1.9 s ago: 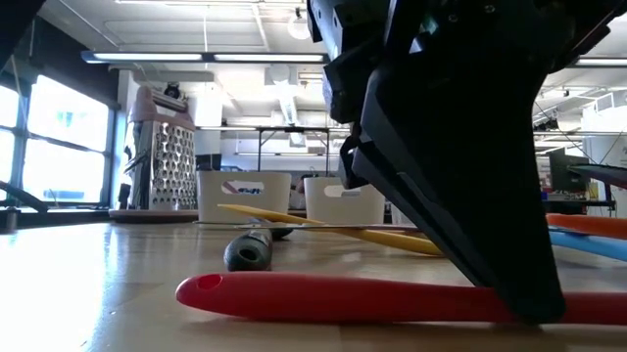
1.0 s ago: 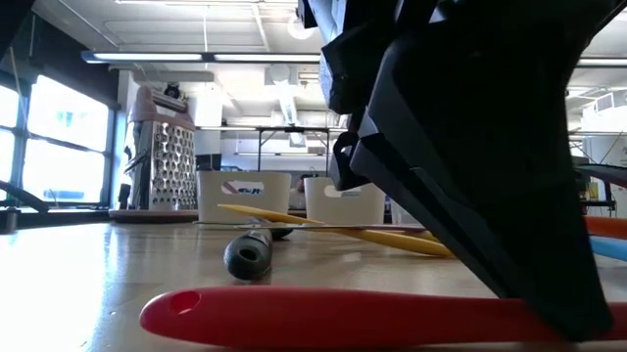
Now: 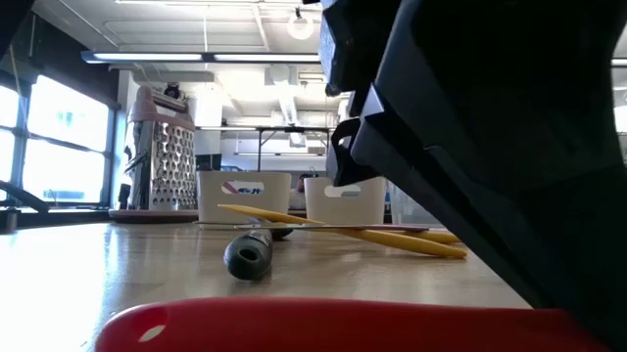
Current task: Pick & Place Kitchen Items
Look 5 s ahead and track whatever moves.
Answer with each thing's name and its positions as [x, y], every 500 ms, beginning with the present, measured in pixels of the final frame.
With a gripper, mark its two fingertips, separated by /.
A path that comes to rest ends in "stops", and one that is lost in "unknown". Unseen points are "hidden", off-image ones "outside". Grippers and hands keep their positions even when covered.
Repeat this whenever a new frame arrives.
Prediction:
red silicone spatula: [387, 333] [380, 336] [374, 339] [356, 341] [349, 342] [348, 342] [348, 342] [348, 342] [348, 342] [348, 341] [340, 339]

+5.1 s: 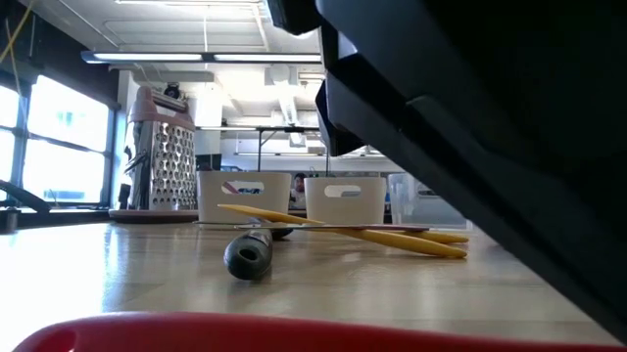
red silicone spatula: [338, 338] [367, 198] [396, 57] hidden hidden hidden [480, 113] [458, 129] [459, 146] [445, 154] [448, 170]
robot's left gripper: outside outside outside outside outside outside outside [276, 25]/[282, 22] [270, 43]/[274, 39] stops
robot's right gripper: outside outside outside outside outside outside [522, 79]/[522, 79] [484, 106]/[484, 106] [483, 119]/[483, 119] [468, 127]/[468, 127] [451, 127]/[453, 127]

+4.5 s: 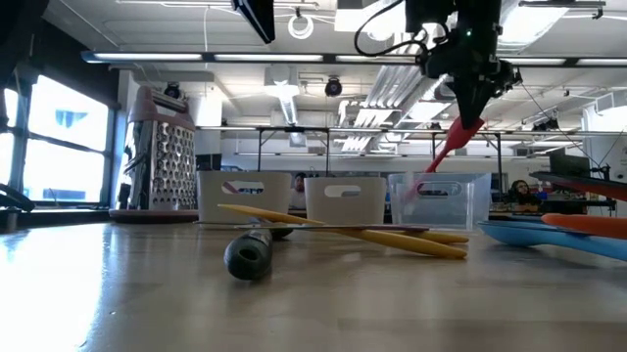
red silicone spatula: [445, 154] [448, 170] [450, 186] [453, 193] stops
robot's left gripper: [269, 45]/[273, 42] [270, 45]/[273, 41] [270, 44]/[274, 41] [273, 41]/[276, 35] [277, 26]/[283, 14] outside outside outside outside outside outside
robot's right gripper: [468, 127]/[468, 127] [451, 127]/[453, 127] [436, 123]/[443, 125] [446, 38]/[448, 50] outside outside outside outside outside outside outside

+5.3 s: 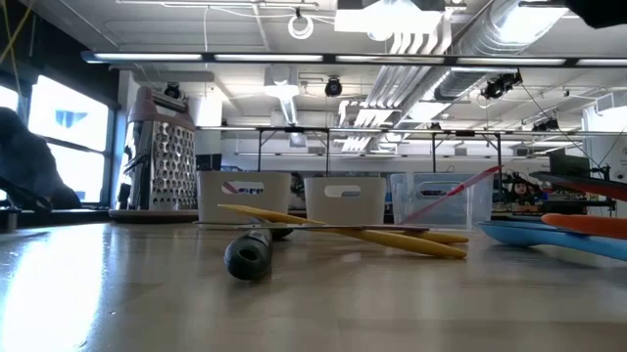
iridescent table knife: [588, 185] [583, 187] [577, 190] [575, 191] [575, 191] [565, 192] [592, 188] [600, 182] [610, 141] [613, 128] [615, 115]
robot's right gripper: outside outside outside/[597, 179] outside/[567, 170] outside/[560, 176] [608, 220]/[549, 193] [618, 227]/[615, 226] outside outside outside outside

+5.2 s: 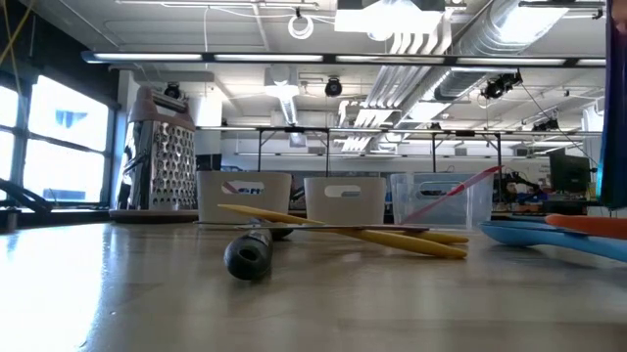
iridescent table knife: [616, 110] [588, 63] [565, 30] [537, 21] [518, 21] [508, 22] [501, 22] [496, 23] [494, 23] [491, 24] [484, 26]

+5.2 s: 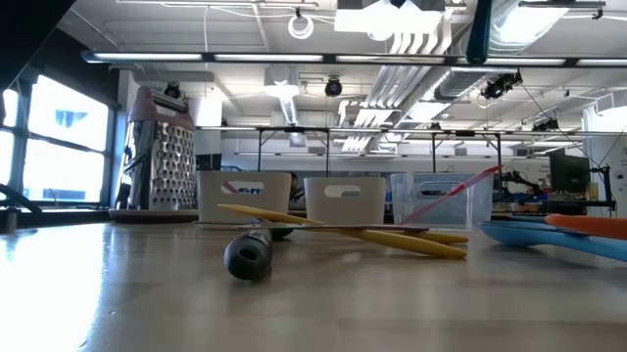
iridescent table knife: [480, 27] [446, 32] [351, 33] [282, 49] [263, 87] [237, 109] [220, 120] [220, 141] [221, 156] [229, 176] [236, 185]
robot's left gripper: outside [463, 4]/[463, 3] [340, 35]/[341, 34] [291, 57]/[292, 56] [267, 99]/[267, 99] [241, 119]/[242, 119] [230, 128]/[231, 128] [233, 152]/[234, 151] [230, 167]/[232, 166] [243, 170]/[246, 168] [244, 171]/[248, 169]

